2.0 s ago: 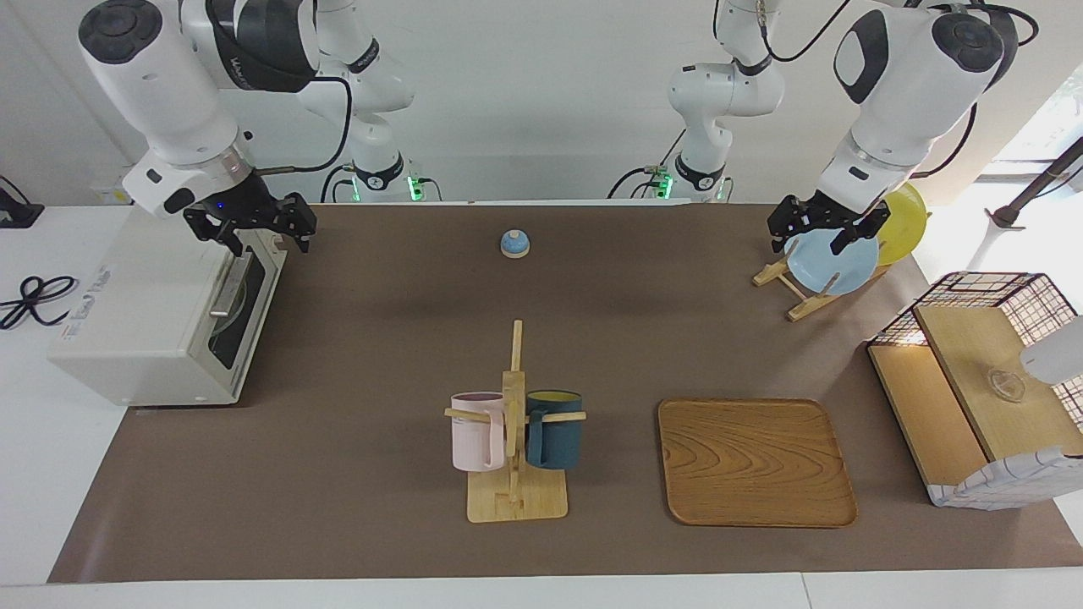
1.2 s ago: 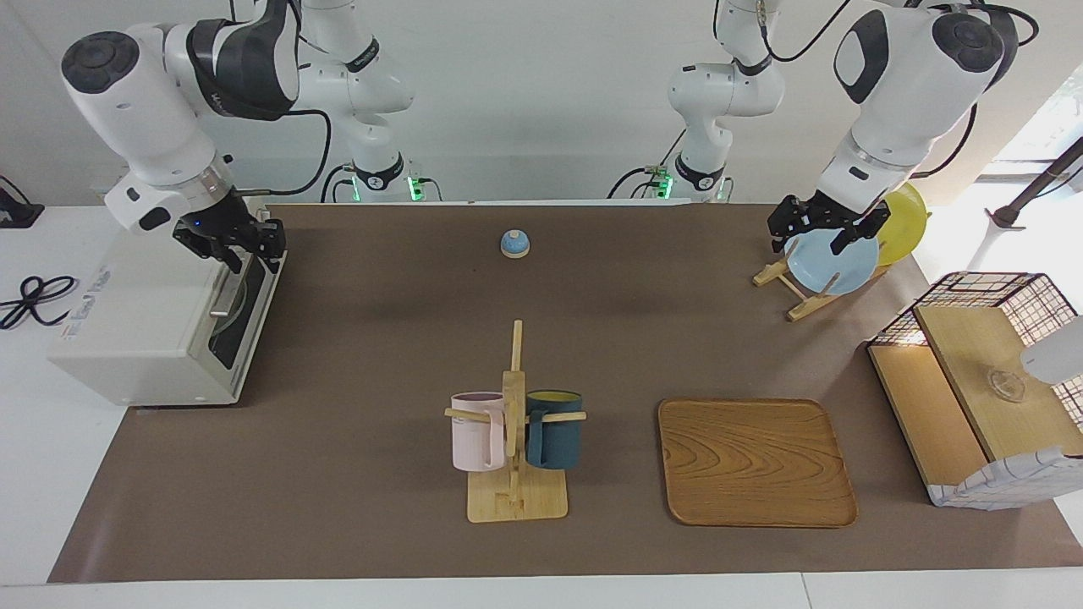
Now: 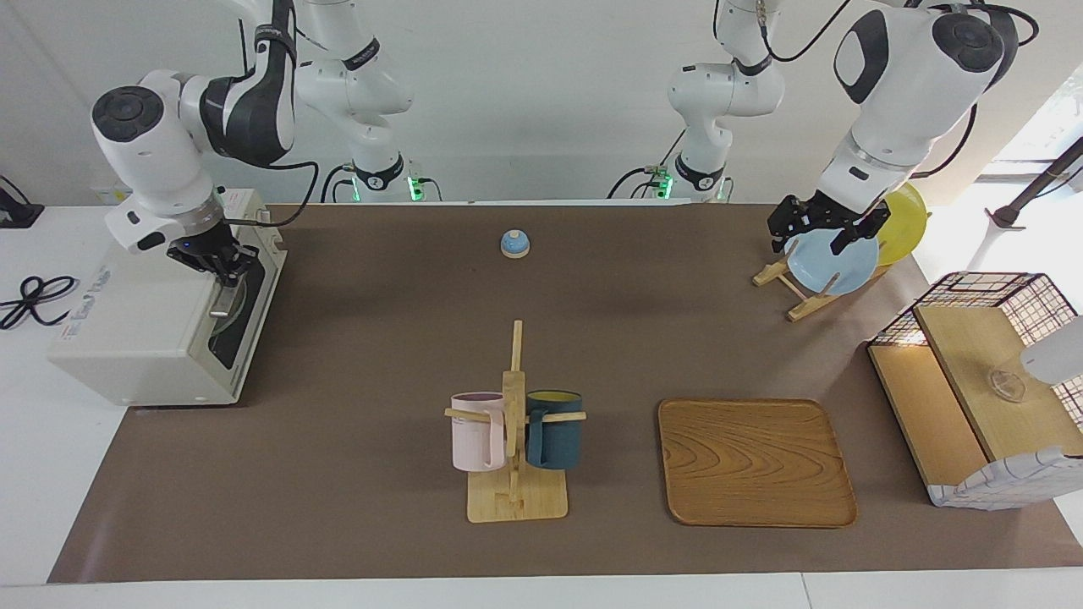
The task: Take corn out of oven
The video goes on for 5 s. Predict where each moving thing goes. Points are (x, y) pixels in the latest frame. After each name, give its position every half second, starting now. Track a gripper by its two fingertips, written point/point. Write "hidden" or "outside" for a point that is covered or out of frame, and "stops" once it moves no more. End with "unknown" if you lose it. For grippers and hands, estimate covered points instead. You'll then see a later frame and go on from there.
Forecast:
oven door with glass window: (245, 310) (247, 310) (262, 310) (281, 314) (291, 324) (296, 333) stops
light green plate: hidden hidden (227, 304) (229, 304) (236, 305) (240, 306) (240, 306) (240, 306) (239, 306) (276, 305) (362, 307)
yellow corn cob: hidden hidden (215, 299) (223, 299) (234, 298) (246, 301) (247, 301) (247, 303) (244, 303) (276, 301) (359, 302)
robot's right gripper: (230, 282)/(230, 282) (234, 283)/(234, 283) (275, 293)/(276, 293) (319, 319)/(320, 319) (336, 335)/(336, 335) (344, 341)/(345, 341) (353, 328)/(353, 328) (282, 303)/(306, 306) (279, 307)/(297, 309) (306, 305)/(309, 305) (414, 288)/(415, 288)

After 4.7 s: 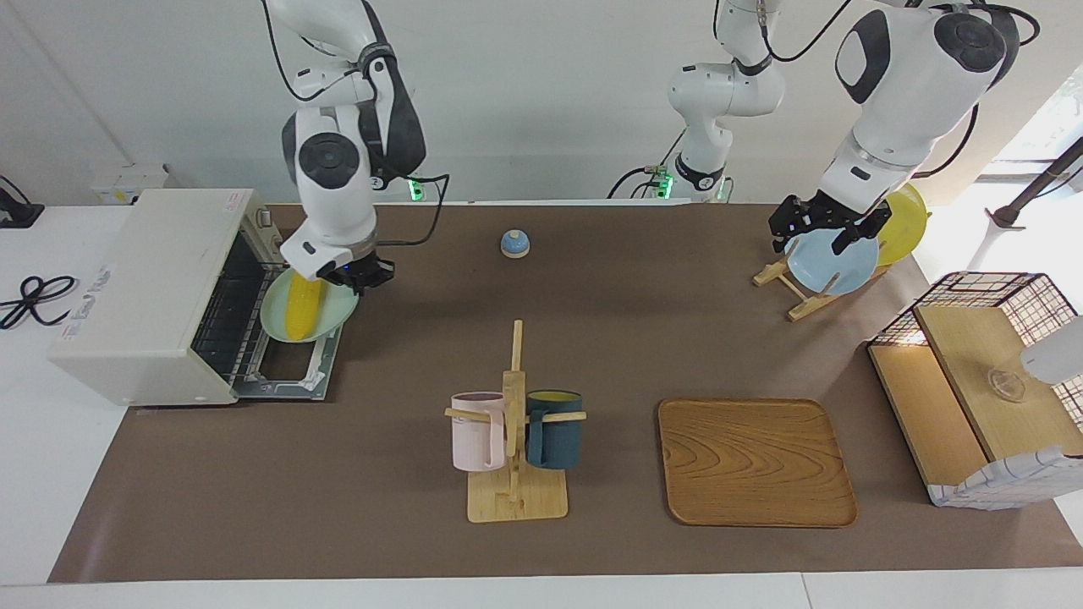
oven door with glass window: (296, 333) (296, 333) (296, 333) (296, 333) (296, 333) (296, 333) (296, 333) (294, 329) (276, 317) (250, 310) (245, 310)
light green plate: (308, 304) (415, 310) (512, 315) stops
yellow corn cob: (305, 299) (412, 305) (509, 310) (518, 315) (513, 316) (513, 316) (514, 317) (514, 318) (514, 318) (513, 322) (540, 325)
robot's left gripper: (781, 248)/(836, 249) (781, 248)/(836, 249) (781, 248)/(836, 249) (781, 249)/(836, 249) (774, 252)/(830, 254) (649, 251)/(702, 260) (535, 285)/(582, 295) (491, 307)/(533, 315) (489, 307)/(531, 315) (497, 313)/(525, 317) (513, 319)/(539, 321)
robot's right gripper: (355, 293)/(357, 293) (477, 289)/(478, 289) (556, 314)/(557, 314) (553, 316)/(567, 318) (487, 323)/(488, 323) (398, 329)/(399, 329) (368, 335)/(369, 335) (343, 334)/(344, 334) (311, 303)/(311, 303) (242, 280)/(244, 280) (233, 272)/(253, 272)

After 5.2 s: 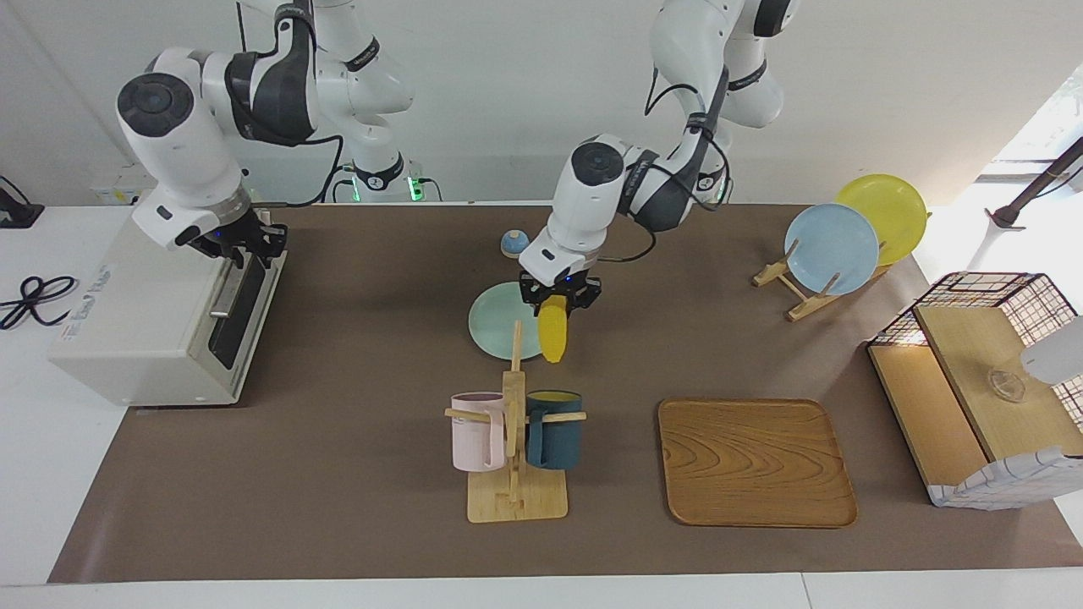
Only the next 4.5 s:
yellow corn cob: (553, 325) (690, 370) (751, 425) (760, 454) stops
robot's left gripper: (536, 316)/(563, 318) (668, 355)/(697, 355) (745, 412)/(774, 411) (743, 448)/(771, 447) (739, 453)/(774, 452) (745, 433)/(795, 432) (789, 339)/(843, 336) (793, 266)/(846, 264) (777, 245)/(828, 243) (782, 245)/(834, 243)
robot's right gripper: (242, 263)/(267, 263) (269, 250)/(329, 245) (285, 254)/(346, 248) (278, 246)/(337, 242) (267, 250)/(327, 248) stops

